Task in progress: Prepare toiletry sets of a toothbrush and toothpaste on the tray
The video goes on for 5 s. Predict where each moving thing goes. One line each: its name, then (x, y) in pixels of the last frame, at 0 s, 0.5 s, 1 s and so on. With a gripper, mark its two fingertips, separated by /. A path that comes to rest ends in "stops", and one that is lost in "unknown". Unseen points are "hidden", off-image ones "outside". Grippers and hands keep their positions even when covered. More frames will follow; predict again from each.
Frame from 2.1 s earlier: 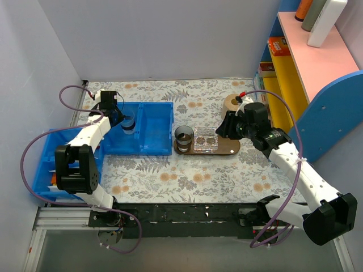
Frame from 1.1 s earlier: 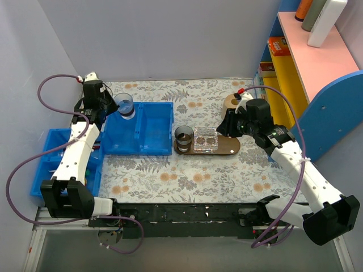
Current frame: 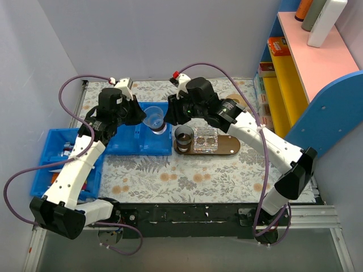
clear glass cup with brown band: (155, 120) (154, 121) (155, 122) (156, 123) (160, 120) (164, 116) (192, 106) (236, 106) (234, 132) (229, 133) (228, 137)
robot's left gripper: (145, 114)/(146, 114) (145, 116)/(146, 116) (146, 116)/(147, 116) (146, 117)/(147, 117) (147, 117)/(151, 117) (137, 110)/(157, 110) (129, 106)/(149, 103) (131, 112)/(151, 110) stops
robot's right gripper: (164, 119)/(168, 117) (163, 113)/(167, 111) (162, 114)/(166, 112) (161, 118)/(161, 118) (162, 118)/(162, 118) (165, 115)/(165, 115) (192, 96)/(192, 96) (247, 109)/(247, 109) (242, 127)/(242, 127) (239, 129)/(239, 129) (236, 133)/(236, 133)

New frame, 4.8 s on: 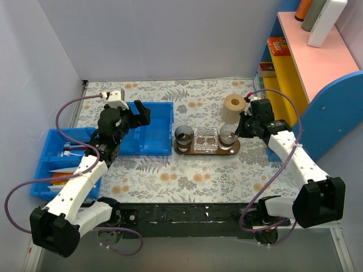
robot's left gripper: (130, 111)/(150, 109) (130, 111)/(150, 109) (130, 111)/(150, 109) (131, 111)/(150, 109) (131, 111)/(151, 110) (131, 111)/(151, 110) (128, 112)/(148, 110) (106, 127)/(123, 114) (94, 139)/(109, 121) (91, 162)/(100, 142) (70, 172)/(73, 153)
robot's right gripper: (236, 132)/(236, 132) (235, 135)/(235, 135) (234, 134)/(234, 134) (234, 133)/(234, 133) (234, 132)/(236, 132) (227, 131)/(239, 131) (229, 122)/(243, 121) (230, 118)/(244, 117) (239, 106)/(252, 105) (234, 95)/(245, 96) (240, 80)/(247, 80)

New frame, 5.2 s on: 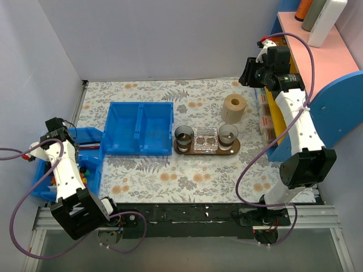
robot's left gripper: (71, 176)/(73, 158) (63, 172)/(62, 156) (57, 172)/(55, 160) (59, 178)/(57, 168) (56, 177)/(56, 167) (59, 179)/(58, 172) (57, 174)/(57, 172) (57, 178)/(55, 167) (55, 175)/(54, 167) (58, 177)/(56, 169) (58, 174)/(56, 167)

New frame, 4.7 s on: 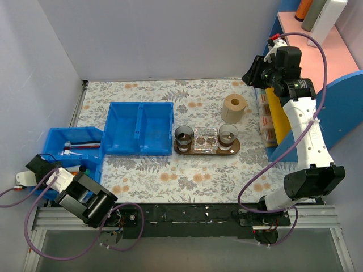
white toothpaste tube with black cap: (67, 170) (67, 170) (68, 170) (68, 169) (63, 164) (61, 149) (75, 120) (115, 97) (154, 74) (168, 81) (178, 88)
robot's left gripper: (58, 177)/(56, 169) (58, 174)/(57, 168) (58, 173)/(58, 171) (57, 172)/(56, 170) (50, 167)/(49, 165) (48, 153)/(48, 150) (55, 112)/(56, 110) (103, 74)/(104, 73) (148, 64)/(149, 63) (163, 72)/(165, 71) (171, 80)/(172, 79)
robot's right gripper: (243, 78)/(249, 79) (243, 78)/(249, 79) (243, 78)/(249, 79) (241, 77)/(247, 78) (239, 80)/(244, 81) (237, 79)/(243, 80) (235, 73)/(240, 73) (219, 76)/(224, 75) (177, 80)/(187, 76) (175, 90)/(186, 86) (176, 94)/(186, 89)

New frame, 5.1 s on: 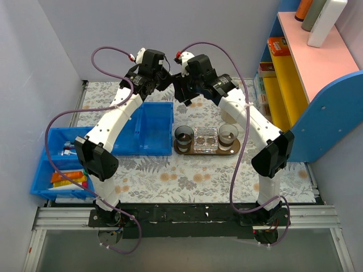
white toothpaste tube with black cap: (180, 89) (180, 87) (187, 84) (198, 63) (196, 68) (197, 71) (197, 74) (198, 77) (197, 85) (196, 100) (198, 106)
robot's left gripper: (172, 81)/(173, 79) (172, 79)/(173, 78) (165, 79)/(179, 64) (166, 65)/(170, 56) (191, 68)/(190, 62) (198, 64)/(196, 64) (203, 65)/(202, 65) (204, 68)/(203, 67) (200, 72)/(200, 71) (207, 103)/(208, 103) (208, 107)/(209, 107)
robot's right gripper: (175, 97)/(186, 91) (180, 97)/(184, 96) (186, 94)/(188, 93) (194, 77)/(194, 76) (193, 83)/(193, 83) (195, 86)/(194, 86) (195, 89)/(195, 89) (195, 91)/(194, 90) (212, 87)/(216, 87) (209, 83)/(215, 81) (202, 96)/(205, 94)

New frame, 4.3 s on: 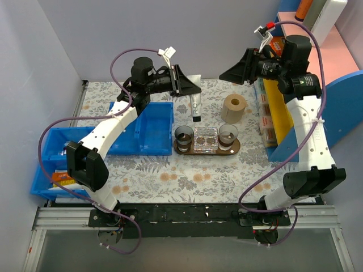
white toothpaste tube with black cap: (195, 97) (198, 104) (200, 110) (204, 113) (210, 117) (210, 118) (209, 119) (208, 121) (208, 123) (208, 125) (210, 128)
robot's left gripper: (200, 91)/(202, 90) (208, 107)/(209, 106) (207, 108)/(209, 108) (198, 103)/(208, 102) (158, 103)/(169, 99) (151, 113)/(164, 110) (153, 115)/(166, 116) (154, 117)/(167, 120) stops
robot's right gripper: (219, 76)/(225, 74) (202, 95)/(206, 93) (203, 97)/(203, 97) (206, 96)/(206, 96) (210, 106)/(210, 106) (207, 112)/(207, 112) (209, 112)/(209, 112) (208, 115)/(208, 115) (207, 115)/(207, 115) (207, 118)/(207, 118) (208, 121)/(208, 121)

